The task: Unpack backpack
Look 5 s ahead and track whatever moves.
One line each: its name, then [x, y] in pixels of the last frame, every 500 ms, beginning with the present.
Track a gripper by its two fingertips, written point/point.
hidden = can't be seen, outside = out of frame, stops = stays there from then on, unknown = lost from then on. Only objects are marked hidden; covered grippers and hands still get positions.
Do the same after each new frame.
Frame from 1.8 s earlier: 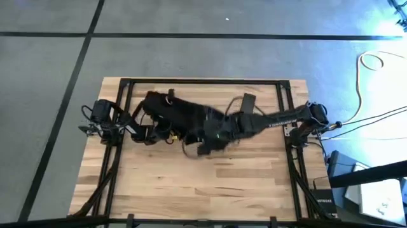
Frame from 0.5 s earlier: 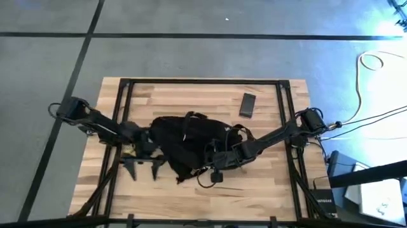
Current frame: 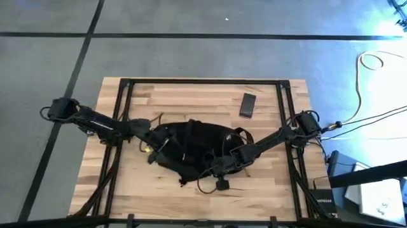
black backpack: [200, 148] [203, 155] [202, 155] [205, 160] [210, 164] [209, 162] [205, 158] stops
left gripper: [177, 161]/[184, 147] [174, 173]/[185, 159] [176, 177]/[185, 163] [179, 184]/[186, 171] [189, 176]/[192, 163] [190, 170]/[193, 160] [181, 179]/[190, 163] [172, 175]/[183, 158] [172, 173]/[180, 160] [173, 171]/[177, 162] [166, 177]/[172, 164]
right gripper: [200, 160]/[203, 157] [203, 167]/[206, 163] [207, 164]/[209, 161] [196, 171]/[199, 168] [194, 176]/[197, 173] [190, 172]/[193, 168] [187, 166]/[189, 163] [184, 166]/[187, 162] [182, 165]/[184, 161] [180, 164]/[182, 160] [176, 162]/[177, 158]

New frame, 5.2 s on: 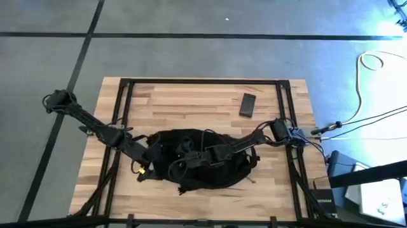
black backpack: [203, 158] [203, 158] [203, 158] [203, 158] [203, 158] [203, 158] [203, 158] [203, 158] [203, 158] [206, 159] [211, 161]
left gripper: [163, 179]/[170, 165] [149, 195]/[160, 182] [152, 184]/[158, 169] [156, 181]/[161, 165] [156, 181]/[161, 165] [156, 181]/[161, 165] [157, 180]/[161, 164] [157, 180]/[161, 164] [158, 180]/[161, 164] [158, 182]/[163, 166] [159, 185]/[164, 168]
right gripper: [175, 162]/[176, 158] [174, 162]/[176, 158] [171, 162]/[173, 158] [171, 162]/[172, 158] [171, 161]/[172, 158] [172, 159]/[173, 156] [171, 159]/[172, 156] [171, 160]/[172, 156] [170, 160]/[171, 156] [183, 170]/[185, 167] [199, 182]/[202, 179]

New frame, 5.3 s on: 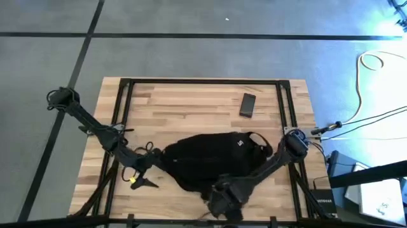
black backpack: [214, 161] [214, 163] [215, 164] [216, 165] [215, 176] [212, 181] [209, 179] [200, 154] [186, 122] [193, 134] [198, 144]
left gripper: [159, 187]/[165, 170] [170, 174]/[176, 159] [181, 162]/[187, 147] [193, 149]/[198, 136] [197, 164]/[204, 152] [199, 173]/[206, 161] [197, 167]/[202, 160] [185, 141]/[188, 137] [177, 127]/[180, 124] [179, 139]/[182, 136] [182, 145]/[184, 142]
right gripper: [209, 189]/[212, 187] [218, 191]/[221, 187] [227, 192]/[230, 188] [236, 193]/[240, 188] [233, 197]/[237, 191] [229, 197]/[233, 190] [227, 196]/[231, 188] [212, 183]/[221, 174] [203, 169]/[212, 160] [203, 167]/[212, 159] [207, 166]/[212, 161]

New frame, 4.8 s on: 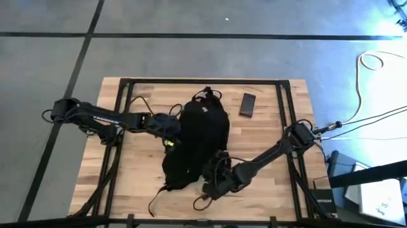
black backpack: [197, 141] [199, 144] [203, 145] [207, 145] [211, 145] [212, 146] [212, 146] [210, 145] [206, 144] [201, 142] [191, 143]
left gripper: [181, 146]/[183, 142] [182, 145]/[185, 141] [182, 141]/[184, 134] [182, 143]/[184, 135] [187, 157]/[189, 153] [192, 167]/[194, 162] [191, 168]/[193, 163] [184, 164]/[186, 160] [170, 155]/[172, 151] [158, 147]/[160, 143] [152, 139]/[155, 129]
right gripper: [203, 166]/[211, 158] [205, 169]/[209, 165] [205, 173]/[209, 170] [209, 174]/[213, 171] [214, 173]/[218, 170] [215, 173]/[219, 170] [215, 173]/[219, 170] [216, 174]/[219, 170] [209, 175]/[213, 172] [201, 177]/[205, 174] [185, 166]/[189, 162]

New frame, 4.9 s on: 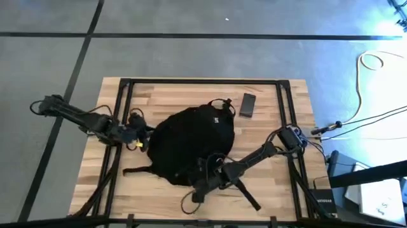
black backpack: [191, 144] [187, 138] [187, 138] [187, 138] [187, 138] [187, 138] [187, 138] [185, 136] stops
left gripper: [152, 139]/[155, 130] [155, 141]/[156, 127] [175, 155]/[177, 141] [183, 158]/[186, 145] [191, 161]/[193, 148] [191, 158]/[192, 150] [190, 157]/[191, 152] [184, 158]/[185, 155] [181, 161]/[183, 158] stops
right gripper: [188, 168]/[191, 165] [173, 156]/[178, 151] [176, 161]/[184, 154] [187, 167]/[195, 159] [196, 170]/[204, 161] [196, 171]/[204, 162] [196, 171]/[204, 162] [191, 166]/[199, 157] [188, 162]/[195, 155] [188, 155]/[194, 150] [189, 146]/[193, 141]

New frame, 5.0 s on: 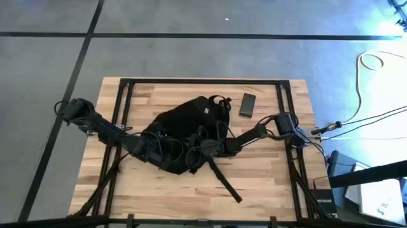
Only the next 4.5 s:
left gripper: [182, 161]/[184, 158] [184, 162]/[186, 159] [186, 165]/[188, 161] [185, 166]/[188, 162] [185, 167]/[188, 162] [188, 165]/[190, 160] [188, 161]/[190, 157] [186, 158]/[188, 154] [182, 155]/[184, 151] [181, 154]/[182, 150]
right gripper: [189, 146]/[193, 141] [189, 152]/[192, 148] stops

